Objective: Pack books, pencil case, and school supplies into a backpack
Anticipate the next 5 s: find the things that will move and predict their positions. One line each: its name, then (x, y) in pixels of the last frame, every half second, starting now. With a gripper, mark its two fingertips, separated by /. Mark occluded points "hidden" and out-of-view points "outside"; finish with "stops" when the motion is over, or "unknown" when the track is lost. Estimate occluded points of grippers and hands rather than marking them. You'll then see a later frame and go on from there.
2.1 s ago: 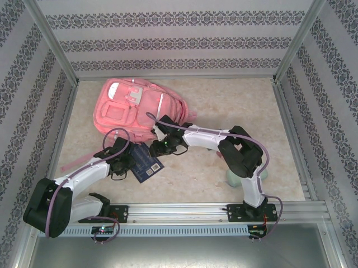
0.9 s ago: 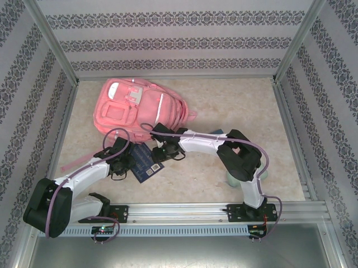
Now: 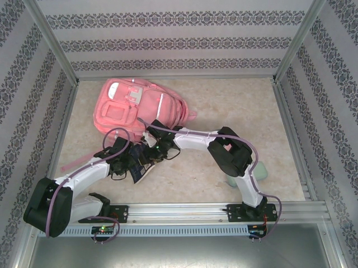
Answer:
dark blue book: (140, 163) (146, 150) (160, 132) (176, 114) (180, 102) (185, 98) (198, 98) (199, 100) (199, 101) (195, 104) hidden
robot's left gripper: (131, 166)/(134, 164) (125, 166)/(132, 161) (126, 143)/(135, 137) (149, 125)/(157, 119) (164, 114)/(171, 106) (163, 99)/(171, 94) (166, 107)/(174, 108) (170, 113)/(170, 113) (164, 93)/(164, 93) (153, 85)/(153, 85) (154, 85)/(154, 84)
robot's right gripper: (140, 164)/(146, 163) (146, 163)/(147, 162) (167, 132)/(168, 132) (179, 121)/(180, 121) (178, 103)/(179, 103) (190, 103)/(191, 104) (199, 104)/(200, 105) (201, 105)/(201, 106) (200, 105)/(201, 107) (188, 111)/(189, 112) (155, 107)/(156, 108)

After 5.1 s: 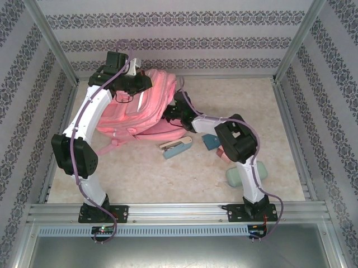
blue and beige stapler: (176, 147) (176, 147) (176, 147) (176, 147) (176, 147) (176, 147) (175, 148) (170, 153) (164, 157) (163, 159) (161, 160)
robot's left gripper: (155, 85)/(155, 85) (155, 85)/(156, 85) (156, 85)/(156, 85) (156, 85)/(156, 85) (153, 88)/(153, 88) (152, 89)/(152, 89) (153, 91)/(153, 91) stops
robot's right gripper: (149, 106)/(150, 107) (142, 112)/(147, 117) (148, 114)/(149, 115) (141, 116)/(143, 117) (162, 115)/(168, 118) (182, 138)/(192, 141) (181, 133)/(192, 135) (172, 150)/(183, 151) (164, 150)/(175, 147) (162, 160)/(170, 156) (167, 158)/(167, 158)

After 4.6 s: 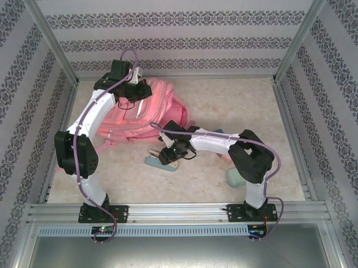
blue and beige stapler: (162, 161) (161, 159) (160, 160) (159, 160) (161, 161) (162, 162) (162, 162) (164, 163) (171, 138) (164, 121) (155, 116)
robot's right gripper: (162, 161)/(170, 157) (166, 157)/(167, 157) (171, 144)/(173, 143) (159, 158)/(164, 155) (163, 156)/(163, 155) (177, 130)/(178, 130) (161, 155)/(166, 152) (163, 156)/(164, 155) (171, 138)/(172, 137) (172, 116)/(173, 116) (156, 112)/(157, 113)

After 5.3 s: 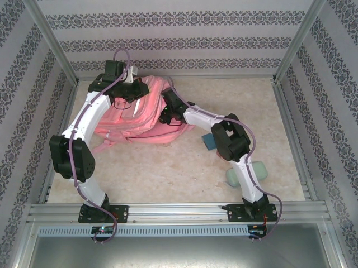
pink pencil sharpener: (228, 152) (228, 152) (228, 152) (226, 152) (210, 157) (200, 159) (201, 161) (201, 164) (201, 168) (203, 171) (204, 172)
robot's right gripper: (148, 112)/(153, 116) (161, 113)/(169, 118) (202, 132)/(217, 137) (223, 140)/(239, 147) (198, 147)/(214, 152) (193, 143)/(210, 146) (184, 154)/(201, 153) (182, 162)/(199, 158) (187, 165)/(204, 159) (191, 170)/(206, 163) (191, 170)/(206, 164)

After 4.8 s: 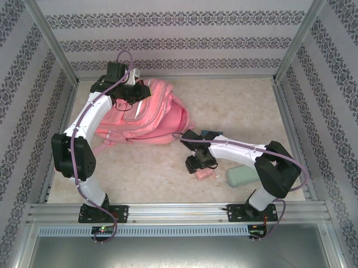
pink pencil sharpener: (204, 171) (205, 173) (201, 160) (177, 118) (165, 109) hidden (162, 108) stops
robot's left gripper: (153, 94)/(153, 94) (152, 94)/(153, 94) (151, 93)/(151, 93) (149, 87)/(149, 87) (150, 87)/(150, 86) stops
robot's right gripper: (192, 169)/(205, 164) (194, 173)/(208, 168) (190, 161)/(203, 158) (173, 114)/(184, 117) (160, 93)/(167, 101) (153, 89)/(158, 99) (158, 92)/(164, 102) (160, 92)/(170, 107) (163, 91)/(173, 101) (206, 119)/(214, 125) (233, 152)/(248, 168)

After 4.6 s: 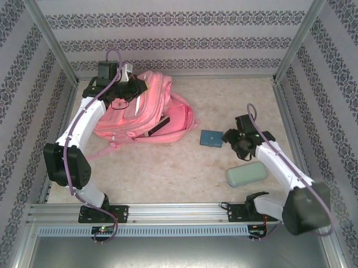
mint green pencil case: (247, 174) (247, 174) (247, 174) (247, 174) (246, 171) (237, 159) (194, 121) (175, 117) (169, 117) stops
robot's right gripper: (226, 139)/(237, 149) (233, 162)/(248, 178) (235, 161)/(250, 177) (236, 168)/(250, 185) (236, 167)/(249, 182) (230, 155)/(237, 161) (186, 118)/(192, 122) (171, 114)/(177, 118) (161, 115)/(175, 124) (179, 108)/(191, 113) (204, 125)/(218, 129)

